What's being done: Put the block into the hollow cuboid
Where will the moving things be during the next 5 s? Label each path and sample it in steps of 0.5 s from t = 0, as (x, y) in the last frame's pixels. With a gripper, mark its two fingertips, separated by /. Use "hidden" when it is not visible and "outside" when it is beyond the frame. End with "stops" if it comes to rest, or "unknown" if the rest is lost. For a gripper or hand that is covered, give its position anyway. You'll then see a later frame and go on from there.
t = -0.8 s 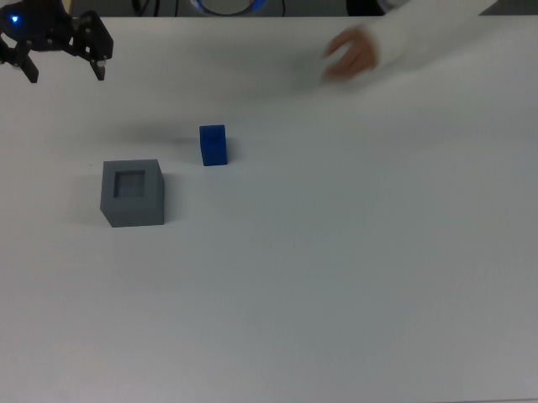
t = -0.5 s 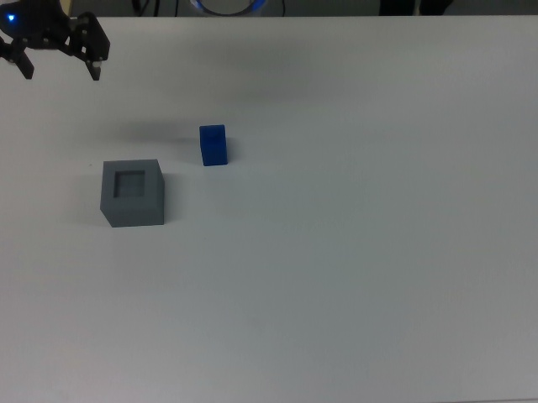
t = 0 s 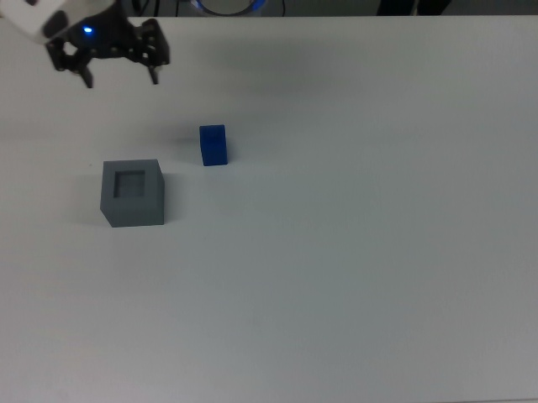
blue block: (214, 145) (214, 145) (214, 145) (214, 145) (214, 145) (215, 146) (218, 146) (170, 150) (134, 154) (122, 161) (122, 166)
gripper: (92, 84)/(152, 81) (149, 82)/(203, 74) (185, 112)/(235, 101) (194, 149)/(241, 138) (189, 135)/(235, 123) (195, 133)/(229, 125) (205, 134)/(230, 127) (168, 137)/(197, 132) (105, 133)/(136, 128) (107, 146)/(137, 141) (107, 150)/(137, 145)

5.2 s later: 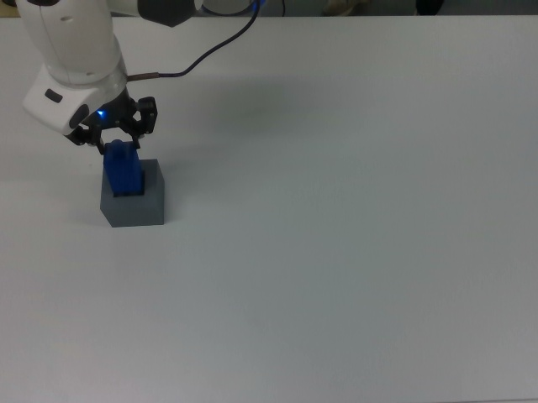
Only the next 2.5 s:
blue block: (123, 167) (132, 178) (140, 178) (150, 175) stops
gripper: (107, 150)/(137, 145) (95, 158)/(148, 148) (88, 131)/(148, 120) (75, 90)/(136, 80) (59, 79)/(121, 71) (82, 37)/(147, 27)

